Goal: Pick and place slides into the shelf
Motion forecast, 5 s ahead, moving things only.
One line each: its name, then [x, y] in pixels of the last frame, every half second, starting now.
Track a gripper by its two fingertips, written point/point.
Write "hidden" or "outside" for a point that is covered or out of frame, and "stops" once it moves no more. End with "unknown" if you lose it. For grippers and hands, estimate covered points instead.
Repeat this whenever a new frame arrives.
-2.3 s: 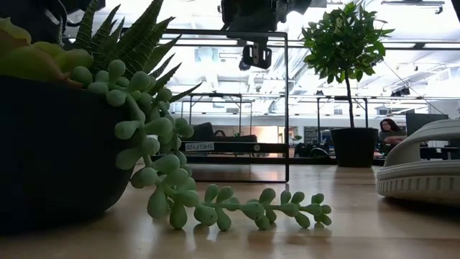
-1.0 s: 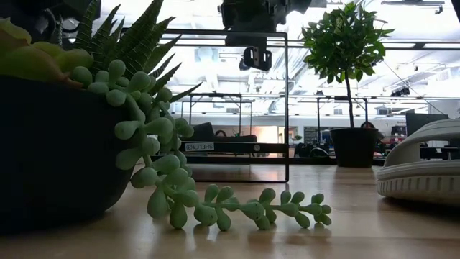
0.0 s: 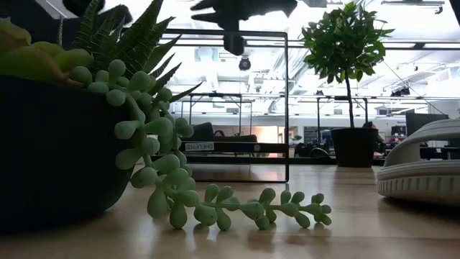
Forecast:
black slide sandal: [83, 54] [98, 55] [114, 56] [129, 58] [131, 58] [152, 50] [156, 53] [168, 62] [179, 71] [191, 81] [229, 63]
robot's left gripper: outside [53, 27]/[53, 26] [78, 16]/[78, 16] [90, 36]/[90, 36] [91, 36]/[90, 36] [132, 17]/[132, 17] [133, 20]/[132, 20] [135, 23]/[133, 22] [148, 31]/[138, 28] [151, 30]/[142, 29] outside
robot's right gripper: [192, 11]/[192, 17] [184, 8]/[189, 28] [183, 4]/[187, 23] [184, 0]/[189, 22] [181, 2]/[187, 25] outside/[187, 19] [184, 4]/[188, 24] [188, 20]/[189, 24] [195, 41]/[197, 44] [212, 55]/[214, 57] [249, 32]/[251, 34]

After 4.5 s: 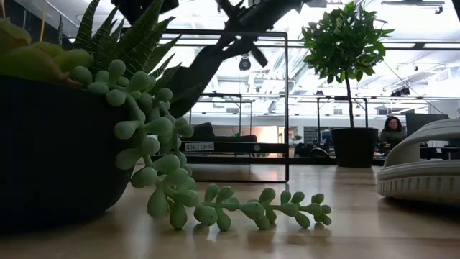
black slide sandal: [191, 81] [229, 63] [253, 41] [259, 39] [259, 41] [242, 64] [231, 85] [219, 102] [210, 114] [206, 120] [208, 124]
robot's left gripper: [151, 30]/[142, 29] outside outside outside outside outside outside outside stops
robot's right gripper: [212, 55]/[214, 57] [249, 32]/[251, 34] [275, 8]/[277, 10] outside [286, 11]/[288, 14] [288, 58]/[289, 62] [269, 84]/[270, 87] [259, 105]/[259, 109] [244, 114]/[244, 117] [246, 119]/[246, 122] [247, 124]/[248, 128]

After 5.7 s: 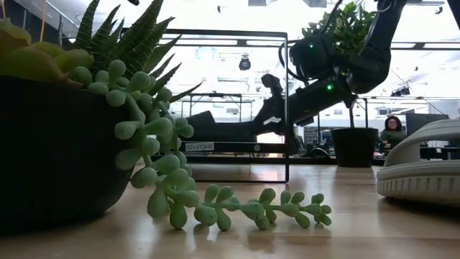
robot's right gripper: [251, 129]/[252, 132] [250, 129]/[254, 139] [251, 130]/[255, 141] [254, 135]/[259, 146] [257, 135]/[261, 146] [260, 132]/[265, 143] [258, 131]/[263, 141] [256, 131]/[261, 142] [257, 133]/[263, 143] [257, 132]/[266, 149] [262, 128]/[272, 144]

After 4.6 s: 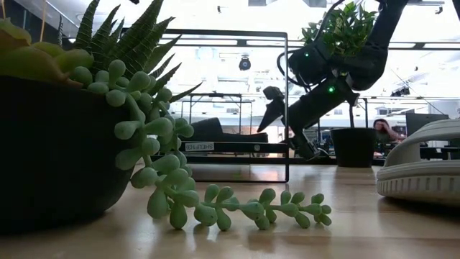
white slide sandal: [442, 163] [442, 163] [442, 163] [442, 163] [442, 163] [442, 163] [442, 163] [442, 162] [447, 152] [443, 110] [417, 68]
robot's right gripper: [257, 133]/[267, 149] [265, 126]/[276, 142] [277, 102]/[290, 117] [328, 86]/[344, 105] [398, 83]/[416, 108] [457, 104]/outside outside outside outside outside [404, 43]/[404, 44]

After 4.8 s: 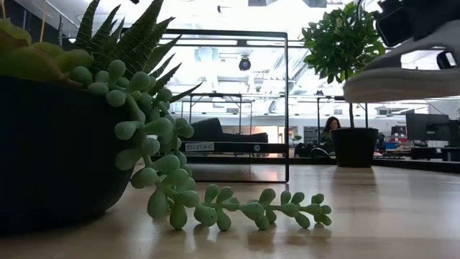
white slide sandal: [425, 68] [405, 67] [372, 74] [311, 70] [287, 76] [264, 80] [243, 87] [231, 110] [227, 117] [227, 121] [227, 124]
robot's right gripper: [423, 42]/[423, 42] [385, 46]/[385, 46] [346, 55]/[346, 55] [299, 49]/[299, 49] [271, 58]/[271, 58] [266, 53]/[266, 53] [231, 65]/[231, 65] [213, 94]/[213, 94] [216, 96]/[216, 96] [216, 105]/[216, 105] [213, 100]/[213, 100]

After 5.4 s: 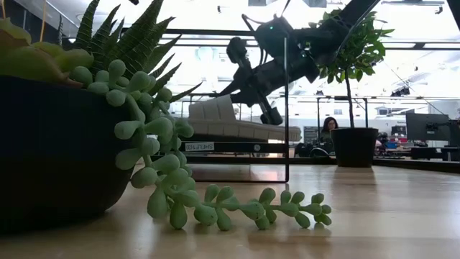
white slide sandal: [226, 123] [226, 125] [226, 127] [223, 122] [221, 123] [221, 125] [217, 127] [215, 128] [217, 130] [218, 131] [221, 132]
robot's right gripper: [214, 102]/[214, 102] [215, 105]/[215, 105] [213, 107]/[213, 107] [213, 105]/[213, 105] [212, 102]/[212, 102] [210, 105]/[210, 105] [208, 109]/[208, 109] [204, 112]/[204, 112] [206, 115]/[206, 115] [206, 114]/[207, 116] [205, 114]/[212, 125]

